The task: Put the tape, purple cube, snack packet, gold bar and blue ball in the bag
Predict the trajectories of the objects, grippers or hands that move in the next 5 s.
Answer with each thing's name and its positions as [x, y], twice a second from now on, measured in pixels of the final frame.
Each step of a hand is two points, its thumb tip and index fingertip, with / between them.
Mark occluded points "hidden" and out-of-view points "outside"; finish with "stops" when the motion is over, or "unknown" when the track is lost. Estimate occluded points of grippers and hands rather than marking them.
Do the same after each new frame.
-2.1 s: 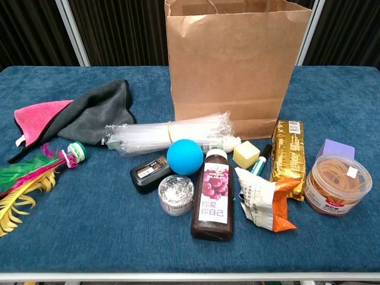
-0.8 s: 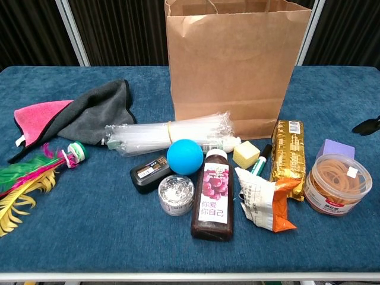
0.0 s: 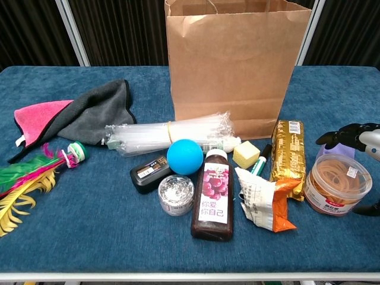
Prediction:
clear jar of rubber bands: [337, 185] [338, 185] [340, 180] [344, 120] hidden hidden [233, 4] hidden hidden hidden hidden
five-fingered robot hand: [354, 210]/[325, 148] [349, 210]/[315, 156] [347, 202]/[318, 150] [359, 146]/[331, 85] outside outside [239, 5]/[216, 0] [237, 7]/[208, 0] outside outside outside

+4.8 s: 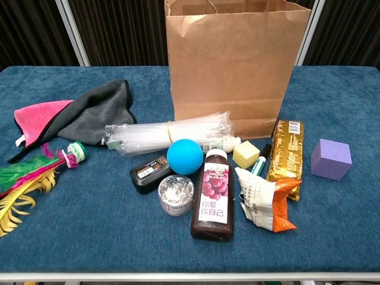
purple cube: [331, 159] [331, 159] [331, 159] [331, 159] [334, 141] [335, 131] hidden [239, 1] hidden hidden hidden
five-fingered robot hand: outside [378, 165]/[378, 129] [355, 166]/[355, 131] [338, 172]/[340, 142] [337, 154]/[337, 122] [337, 144]/[335, 110] outside outside outside outside outside

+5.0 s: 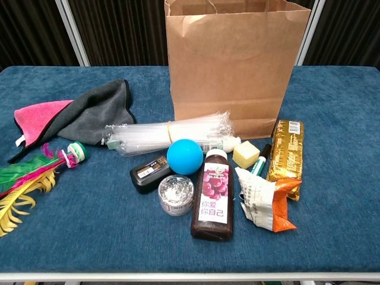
white and orange snack packet: [267, 201] [267, 201] [267, 201] [267, 201] [268, 199] [270, 175] [277, 35] hidden [259, 8] hidden hidden
five-fingered robot hand: outside [357, 185]/[334, 134] [297, 216]/[275, 165] [279, 218]/[263, 172] [266, 212]/[256, 175] [261, 179]/[260, 148] outside outside outside outside outside

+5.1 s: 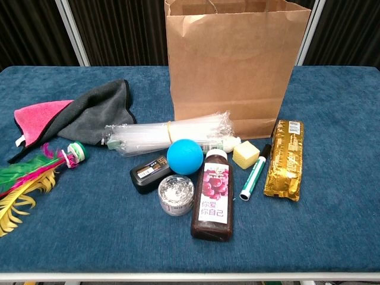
gold foil bar: [285, 160] [285, 160] [285, 160] [285, 160] [285, 160] [287, 161] [295, 160] [297, 116] hidden hidden [210, 4]
five-fingered robot hand: outside [379, 134]/[333, 84] [340, 153]/[280, 122] [321, 162]/[266, 135] [306, 164]/[255, 139] [304, 166]/[266, 150] [313, 162]/[283, 148] [324, 122]/[288, 100] outside outside outside

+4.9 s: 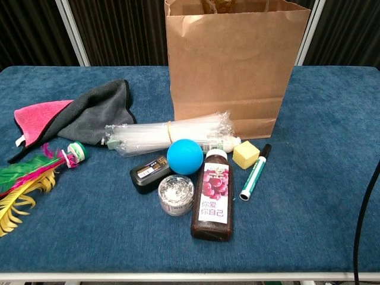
gold foil bar: [217, 4] [179, 6] stops
five-fingered robot hand: outside outside outside [253, 36]/[205, 21] [240, 147]/[188, 109] [216, 167]/[167, 139] [216, 162]/[160, 145] [211, 156]/[163, 149] [207, 162]/[159, 158] [204, 165]/[163, 162] [205, 160]/[164, 154]

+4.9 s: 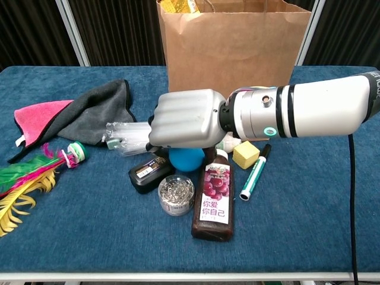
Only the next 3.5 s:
blue ball: [186, 154] [175, 142] [123, 74] hidden hidden hidden hidden hidden
five-fingered robot hand: [207, 162]/[166, 157] [195, 153]/[154, 142] [150, 95]/[93, 70] outside outside outside outside outside

